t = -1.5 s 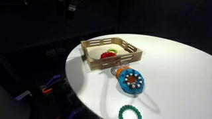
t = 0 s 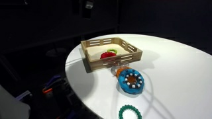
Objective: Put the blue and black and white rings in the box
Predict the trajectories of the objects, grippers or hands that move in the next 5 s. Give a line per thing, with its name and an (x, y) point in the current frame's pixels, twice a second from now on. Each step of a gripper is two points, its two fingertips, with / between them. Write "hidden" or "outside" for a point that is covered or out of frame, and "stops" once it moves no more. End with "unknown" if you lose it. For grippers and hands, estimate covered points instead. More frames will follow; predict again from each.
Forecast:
blue ring: (131, 81) (131, 81) (131, 81) (131, 81) (131, 81) (131, 81) (131, 81) (131, 81) (132, 82) (136, 75) (134, 62)
black and white ring: (133, 81) (133, 81) (133, 81) (133, 81) (133, 81) (133, 81) (133, 81) (134, 81) (134, 80) (138, 73) (135, 60)
gripper: (86, 19)/(77, 16) (115, 35)/(101, 29) (132, 54)/(116, 45) (132, 56)/(117, 46) (136, 64)/(121, 54) (137, 73)/(122, 61) (137, 78)/(123, 65) (134, 80)/(123, 66) (131, 77)/(126, 70) (134, 71)/(130, 65) (133, 58)/(128, 54)

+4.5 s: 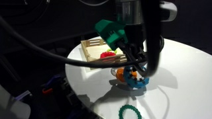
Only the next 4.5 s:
blue ring: (136, 76) (134, 63) (128, 50) (122, 46) (118, 45) (114, 45) (112, 48) stops
black and white ring: (138, 74) (136, 61) (129, 48) (122, 44) (118, 44) (115, 44) (112, 47) stops
gripper: (134, 71)/(129, 66) (133, 59)/(128, 54) (125, 45)/(121, 42) (122, 43)/(118, 41) (119, 44)/(115, 41) (112, 43)/(108, 41) (112, 45)/(102, 40) (110, 41)/(99, 36) (113, 28)/(99, 27) (108, 10)/(94, 11)

